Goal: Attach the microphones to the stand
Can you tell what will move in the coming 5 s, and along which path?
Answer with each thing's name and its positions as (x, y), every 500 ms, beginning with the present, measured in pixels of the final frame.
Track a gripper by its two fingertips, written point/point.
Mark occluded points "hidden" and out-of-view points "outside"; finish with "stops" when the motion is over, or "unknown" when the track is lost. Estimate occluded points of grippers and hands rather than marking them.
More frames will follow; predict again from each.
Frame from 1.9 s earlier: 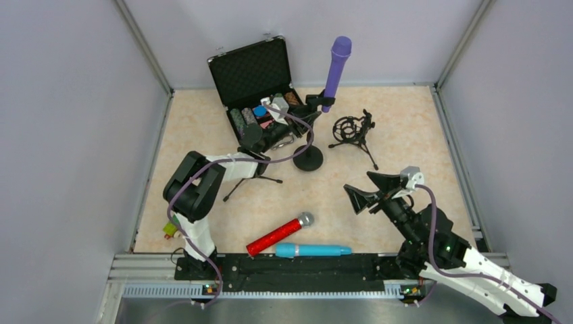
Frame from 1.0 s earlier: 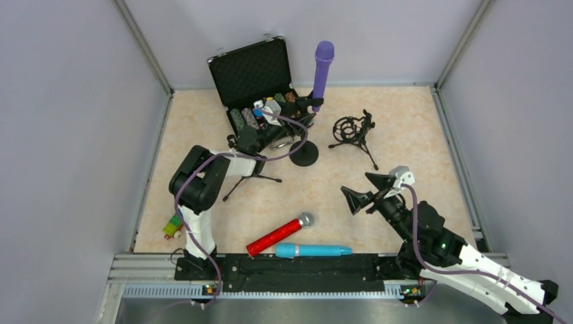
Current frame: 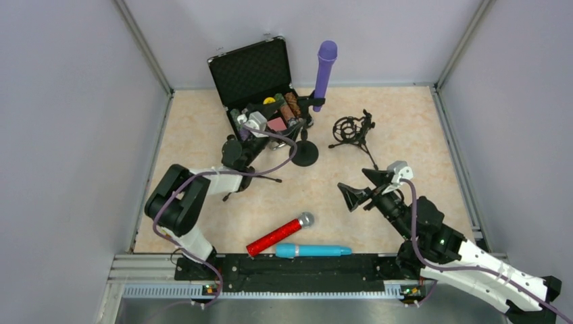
black tripod stand with shock mount: (354, 135) (354, 135) (354, 135) (354, 135) (354, 135) (354, 135) (352, 136) (350, 141) (351, 148) (351, 154) (346, 157)
robot's left gripper: (284, 100)/(304, 118) (281, 106)/(302, 129) (280, 118)/(297, 144) (280, 137)/(293, 163) (281, 147)/(292, 174) (282, 148)/(292, 175) (282, 149)/(292, 175) stops
robot's right gripper: (339, 182)/(361, 169) (330, 181)/(354, 168) (323, 169)/(348, 158) (338, 151)/(359, 149) (343, 138)/(358, 144) (337, 130)/(347, 140) (338, 128)/(342, 133) (339, 137)/(341, 142) (343, 144)/(345, 148) (339, 151)/(341, 155) (335, 153)/(337, 157)

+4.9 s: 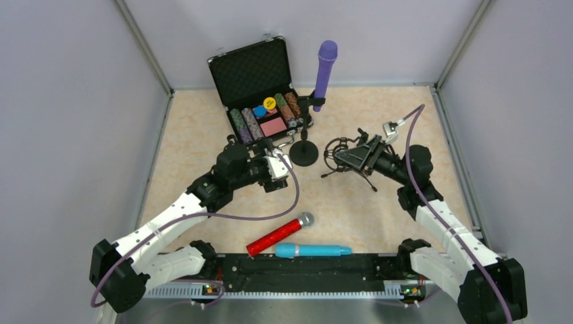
robot's left gripper: (278, 149)/(288, 175) (277, 148)/(287, 175) (275, 148)/(286, 174) (275, 148)/(286, 174) (275, 148)/(286, 174) (275, 148)/(286, 174) (275, 148)/(286, 175) (279, 153)/(290, 182) (281, 174)/(291, 201) (288, 196)/(299, 217) (289, 209)/(300, 231)
robot's right gripper: (335, 154)/(337, 157) (334, 154)/(337, 157) (332, 150)/(336, 154) (334, 148)/(342, 155) (342, 143)/(352, 149) (348, 130)/(365, 135) (352, 138)/(370, 141) (349, 153)/(367, 155) (349, 161)/(367, 161) (346, 170)/(364, 171) (346, 172)/(363, 173)

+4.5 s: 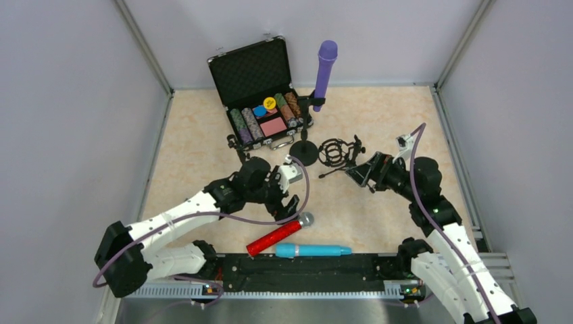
red glitter microphone: (280, 234) (280, 233) (280, 232) (276, 225) (272, 210) (277, 201) (291, 203) (302, 203) (308, 205) stops
robot's left gripper: (288, 197)/(299, 217) (289, 210)/(300, 231) (292, 213)/(301, 230) (292, 214)/(297, 224) (285, 189)/(292, 200) (285, 178)/(294, 188) (297, 184)/(305, 193) (305, 179)/(311, 185) (314, 184)/(319, 190) stops
robot's right gripper: (346, 170)/(364, 172) (346, 172)/(363, 173) (347, 173)/(365, 174) (347, 174)/(365, 175) (348, 174)/(366, 175) (349, 173)/(367, 174) (347, 181)/(360, 171) (343, 194)/(346, 181) (323, 208)/(321, 195) (303, 216)/(301, 205) (301, 212)/(299, 203)

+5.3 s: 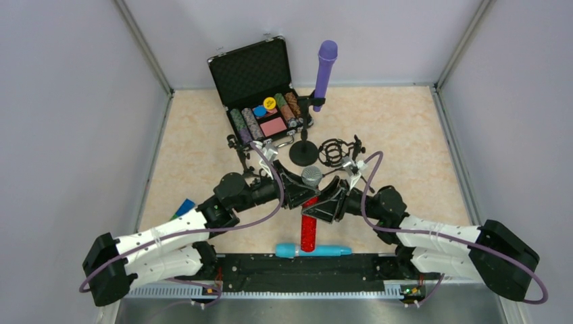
red glitter microphone: (310, 208) (309, 209) (323, 196) (328, 183) (328, 171) (327, 153) (326, 139) (328, 132) (329, 126) stops
robot's left gripper: (316, 184)/(320, 190) (311, 180)/(322, 192) (299, 178)/(313, 188) (273, 163)/(298, 172) (267, 141)/(293, 159) (282, 131)/(307, 150) (282, 139)/(305, 158) (282, 141)/(306, 160) (286, 145)/(308, 165) stops
robot's right gripper: (301, 209)/(300, 203) (300, 210)/(300, 204) (314, 195)/(316, 190) (336, 184)/(341, 179) (322, 174)/(328, 167) (314, 154)/(321, 146) (313, 131)/(321, 124) (316, 119)/(324, 111) (320, 126)/(329, 119) stops

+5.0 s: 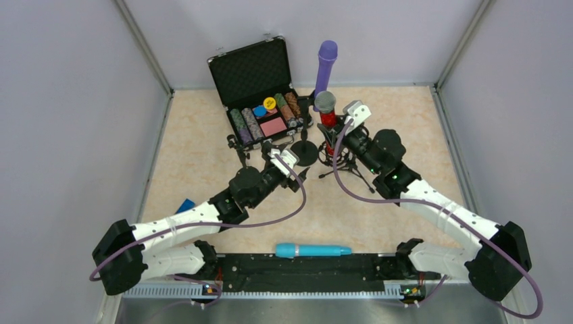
red glitter microphone: (329, 124) (329, 125) (330, 127) (332, 127) (333, 128) (336, 136) (338, 145) stops
robot's left gripper: (287, 146)/(309, 166) (287, 146)/(309, 166) (288, 146)/(309, 167) (288, 146)/(309, 167) (288, 146)/(309, 167) (288, 146)/(309, 167) (288, 147)/(309, 167) (288, 148)/(309, 169) (296, 154)/(314, 178) stops
robot's right gripper: (320, 122)/(329, 115) (320, 123)/(329, 116) (321, 124)/(330, 118) (323, 126)/(332, 119) (324, 124)/(333, 118) (329, 136)/(338, 131) (329, 145)/(338, 139) (326, 150)/(349, 135) (337, 153)/(363, 138) (346, 167)/(370, 158) (343, 174)/(358, 168)

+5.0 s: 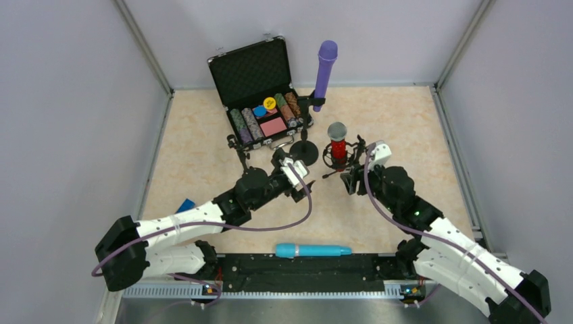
black tripod stand with shock mount: (347, 161) (347, 159) (346, 156) (346, 155) (346, 155) (347, 154) (349, 152) (350, 150) (353, 147) (357, 139) (361, 125)
red glitter microphone: (338, 147) (337, 143) (335, 136) (336, 133) (336, 132) (336, 130) (339, 123) (343, 117) (348, 109) (359, 91) (367, 74)
robot's right gripper: (342, 174)/(356, 168) (334, 166)/(347, 161) (327, 161)/(343, 155) (333, 161)/(355, 149) (347, 153)/(371, 145) (348, 151)/(369, 146) (348, 146)/(364, 142) (351, 140)/(360, 137) (356, 134)/(366, 132) (365, 117)/(375, 115) (370, 100)/(381, 99)

